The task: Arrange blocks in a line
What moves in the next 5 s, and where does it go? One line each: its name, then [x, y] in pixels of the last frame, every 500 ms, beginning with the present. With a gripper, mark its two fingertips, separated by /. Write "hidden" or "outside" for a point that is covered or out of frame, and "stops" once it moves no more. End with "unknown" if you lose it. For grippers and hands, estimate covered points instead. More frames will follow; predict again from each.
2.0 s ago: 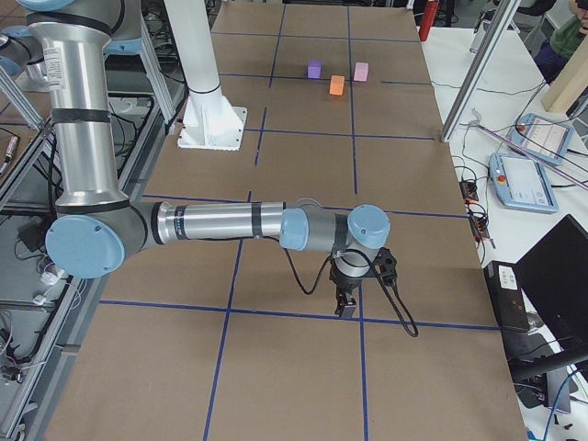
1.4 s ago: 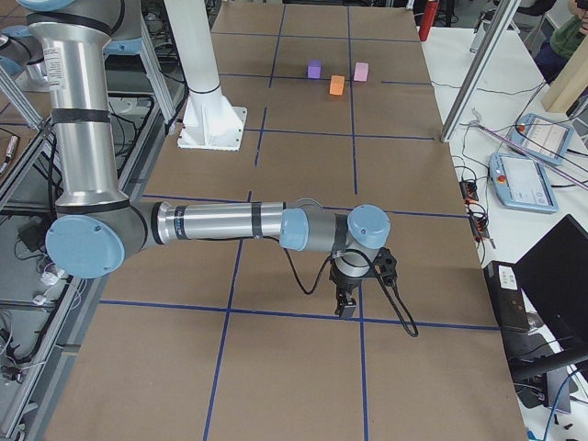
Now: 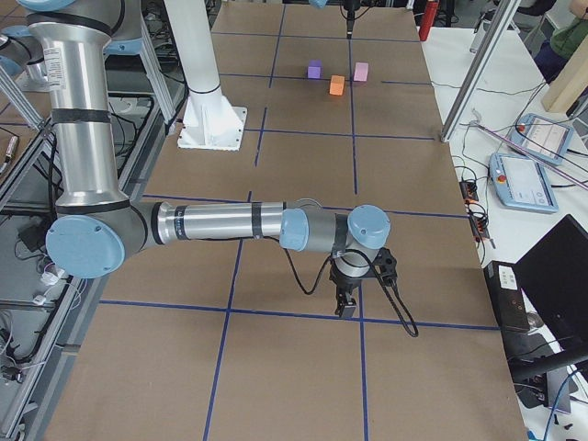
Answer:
orange block: [337, 85] [337, 85] [337, 85] [337, 85] [337, 85] [337, 85] [337, 85] [338, 84] [339, 83] [338, 78] [337, 68]
robot's left gripper: [345, 35]/[344, 43] [337, 62]/[335, 71] [334, 71]/[332, 80] [335, 74]/[333, 83] [336, 76]/[334, 85] [335, 78]/[333, 87] [332, 82]/[331, 91] [332, 84]/[331, 93] [332, 88]/[331, 94] [338, 75]/[338, 80] [335, 60]/[335, 66]

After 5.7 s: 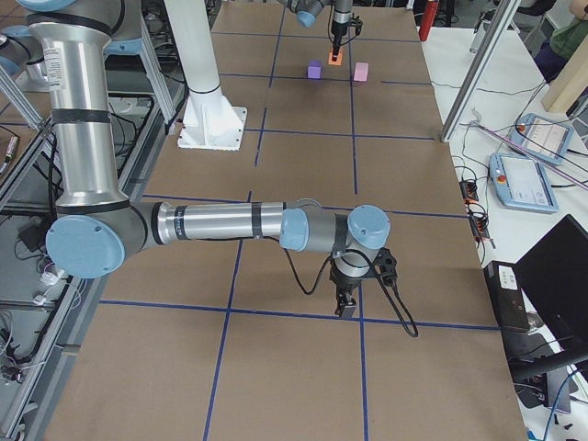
orange block: [335, 56] [338, 62] [338, 66] stops
robot's left gripper: [330, 58]/[330, 64] [333, 65]/[332, 71] [333, 68]/[332, 74] [332, 69]/[332, 75] [333, 71]/[332, 76] [333, 72]/[332, 77] [333, 72]/[332, 78] [333, 69]/[332, 78] [335, 64]/[334, 73] [338, 55]/[337, 63] [346, 30]/[345, 39]

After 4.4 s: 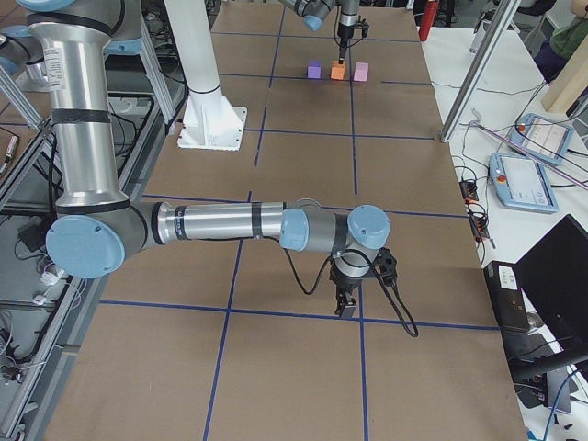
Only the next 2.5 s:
robot's left gripper: [337, 58]/[336, 66] [346, 37]/[345, 45] [341, 11]/[339, 20] [328, 1]/[327, 9] [325, 1]/[325, 8] [322, 0]/[323, 8]

